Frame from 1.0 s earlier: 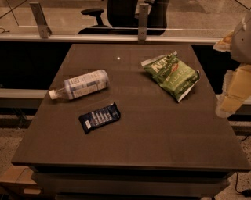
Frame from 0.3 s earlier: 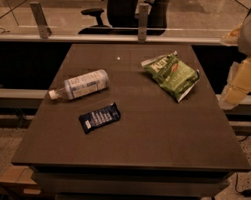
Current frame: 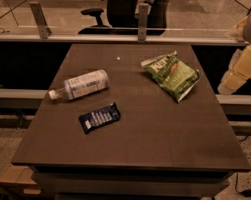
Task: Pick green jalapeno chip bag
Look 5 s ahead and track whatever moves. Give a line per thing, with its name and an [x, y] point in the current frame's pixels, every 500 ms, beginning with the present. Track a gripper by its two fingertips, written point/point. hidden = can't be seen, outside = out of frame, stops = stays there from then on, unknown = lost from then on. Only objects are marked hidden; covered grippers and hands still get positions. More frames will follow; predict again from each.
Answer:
robot gripper: [222, 92]/[229, 34] [216, 71]/[235, 30] [198, 56]/[227, 36] [178, 54]/[217, 34] [164, 56]/[206, 38] [153, 59]/[194, 45] [146, 66]/[187, 55] [146, 66]/[188, 54] [148, 68]/[188, 58] [150, 74]/[190, 65] [157, 81]/[192, 71]

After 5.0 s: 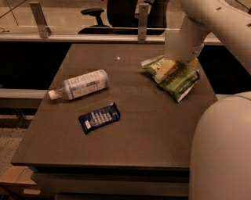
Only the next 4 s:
green jalapeno chip bag: [172, 75] [171, 76] [170, 74] [169, 70] [167, 64] [171, 58] [178, 50] [185, 43] [195, 37]
robot gripper: [157, 81]/[192, 71] [162, 84]/[187, 74] [163, 83]/[182, 74] [163, 79]/[176, 73] [162, 73]/[171, 69] [165, 68]/[173, 63] [171, 61]/[179, 57] [178, 54]/[185, 51] [186, 48]/[193, 45]

